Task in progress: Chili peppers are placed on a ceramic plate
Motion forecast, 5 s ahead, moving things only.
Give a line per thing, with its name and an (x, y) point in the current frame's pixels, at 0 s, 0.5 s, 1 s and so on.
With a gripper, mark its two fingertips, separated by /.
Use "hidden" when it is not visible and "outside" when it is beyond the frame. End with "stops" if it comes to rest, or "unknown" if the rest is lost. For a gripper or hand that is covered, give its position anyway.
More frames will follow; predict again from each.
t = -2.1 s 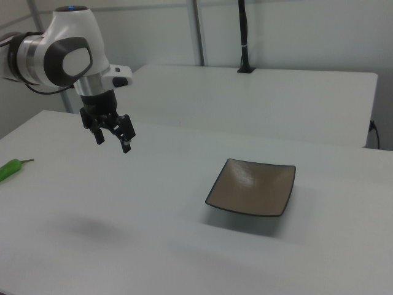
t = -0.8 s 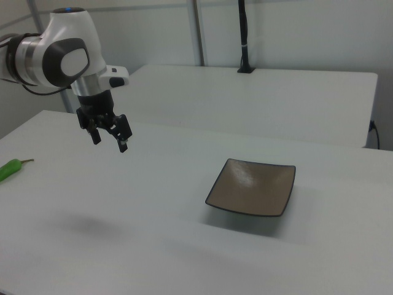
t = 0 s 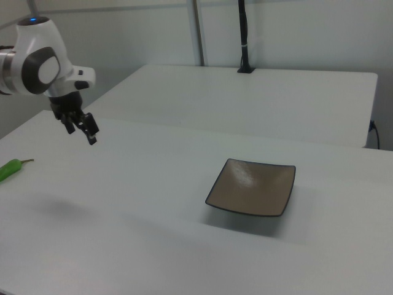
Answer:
green chili pepper: (7, 170) (7, 170) (7, 170) (7, 170) (7, 170) (7, 170) (6, 169) (9, 160) (12, 148) (53, 145) (95, 143)
gripper: (94, 143)/(75, 133) (45, 142)/(27, 130) (19, 149)/(1, 137) (7, 163)/outside (7, 171)/outside (7, 176)/outside (5, 175)/outside (6, 163)/(0, 158) (15, 151)/(8, 148) (51, 148)/(43, 147) (93, 142)/(84, 144)

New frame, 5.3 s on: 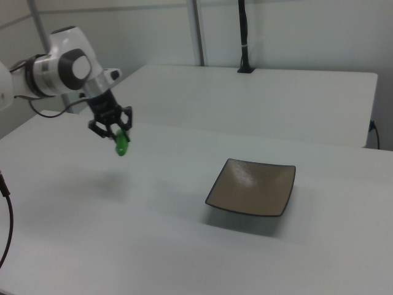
green chili pepper: (122, 142) (170, 141) (214, 143) (231, 163) (249, 182) (254, 188) stops
gripper: (128, 142)/(118, 145) (175, 140)/(166, 145) (220, 140)/(211, 147) (243, 153)/(234, 160) (260, 156)/(236, 174) (245, 151)/(218, 167) (190, 143)/(159, 148) (147, 128)/(117, 126) (134, 142)/(107, 136) (140, 150)/(114, 145) (141, 148)/(115, 143)

